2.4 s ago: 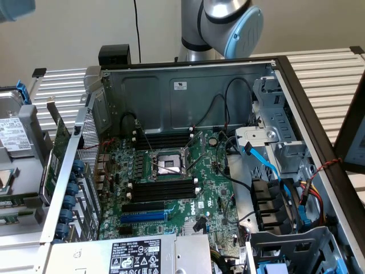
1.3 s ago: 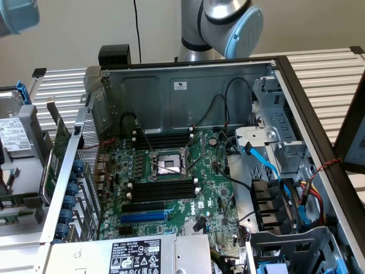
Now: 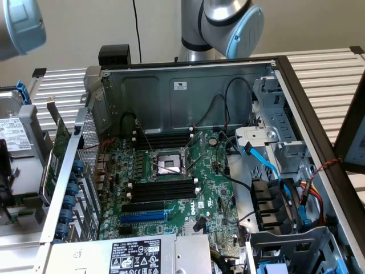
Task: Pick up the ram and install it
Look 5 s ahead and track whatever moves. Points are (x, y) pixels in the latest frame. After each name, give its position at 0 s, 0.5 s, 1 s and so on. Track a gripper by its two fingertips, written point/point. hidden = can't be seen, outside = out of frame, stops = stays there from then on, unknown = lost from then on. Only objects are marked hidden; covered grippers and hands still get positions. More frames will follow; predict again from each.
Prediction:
green RAM stick: (7, 219) (7, 216) (6, 214) (6, 212) (5, 208) (3, 200) (2, 190) (1, 179) (1, 168) (2, 155) (3, 143)
black robot gripper: (10, 220)/(12, 205) (10, 217)/(11, 206) (9, 214)/(10, 206) (8, 212)/(10, 206) (8, 210)/(9, 207) outside outside outside outside outside outside

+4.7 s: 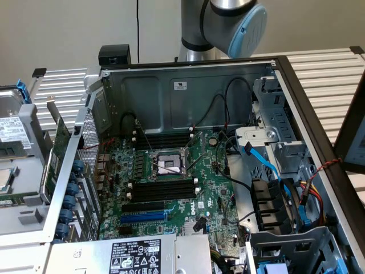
green RAM stick: (2, 150) (4, 139) (6, 128) (9, 118) (13, 108) (23, 107) (34, 106) (48, 104) (63, 102) (78, 101) (94, 100)
black robot gripper: outside outside (5, 129)/(7, 125) (11, 119)/(13, 115) (17, 108)/(19, 105) (30, 107)/(32, 103) (43, 105)/(45, 102) (59, 104)/(60, 100) (74, 102)/(76, 99) (89, 101)/(91, 97) (105, 99)/(106, 96)

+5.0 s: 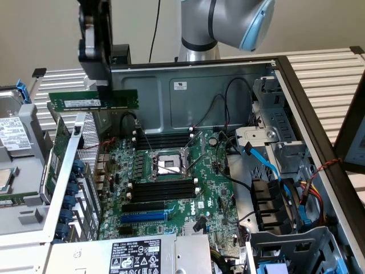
green RAM stick: (94, 100) (108, 99) (121, 97) (132, 93) (137, 91) (142, 89) (146, 88) (146, 91) (147, 94) (148, 97) (149, 100)
black robot gripper: (105, 99)/(106, 96) (120, 98)/(121, 95) (132, 96)/(133, 92) (143, 92)/(144, 89) (148, 90)/(148, 87) (153, 88)/(153, 85) (156, 87)/(156, 83) (157, 90)/(157, 86) (158, 92)/(158, 89) (158, 95)/(158, 92) (159, 98)/(159, 95)

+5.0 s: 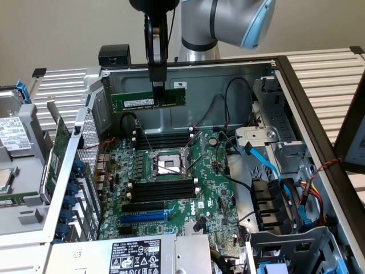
green RAM stick: (149, 100) (150, 106) (152, 111) (153, 116) (154, 120) (154, 124) (154, 128) (155, 132) (155, 136) stops
black robot gripper: (159, 98)/(159, 95) (161, 103)/(161, 100) (162, 108)/(162, 105) (163, 113)/(163, 110) (163, 118)/(163, 114) (164, 122)/(164, 118) (164, 126)/(164, 123) (164, 130)/(164, 127) (165, 133)/(165, 130) stops

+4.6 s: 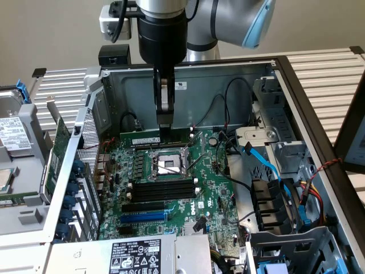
green RAM stick: (156, 138) (156, 138) (156, 138) (156, 138) (154, 139) (154, 142) (158, 143) (160, 146) (161, 148) (160, 151) (160, 153)
black robot gripper: (165, 136)/(165, 132) (165, 136)/(165, 133) (165, 136)/(165, 133) (165, 136)/(165, 133) (164, 138)/(164, 135) (164, 141)/(164, 138) (168, 143)/(168, 139) (169, 145)/(169, 142) (171, 147)/(171, 144) (170, 150)/(170, 146) (169, 152)/(169, 149)

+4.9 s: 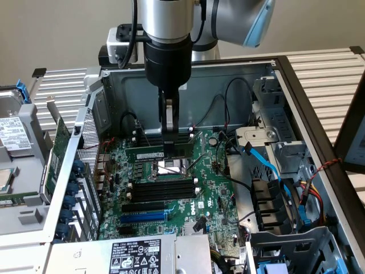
green RAM stick: (160, 153) (160, 155) (161, 157) (161, 160) (162, 164) (162, 167) (162, 170) (162, 173) (162, 176) (162, 179) (162, 181)
black robot gripper: (169, 152)/(169, 148) (169, 154)/(169, 150) (170, 156)/(170, 153) (170, 159)/(170, 156) (170, 163)/(170, 159) (170, 166)/(170, 162) (171, 169)/(171, 166) (171, 172)/(171, 168) (171, 175)/(171, 171) (171, 178)/(171, 174) (171, 180)/(171, 177)

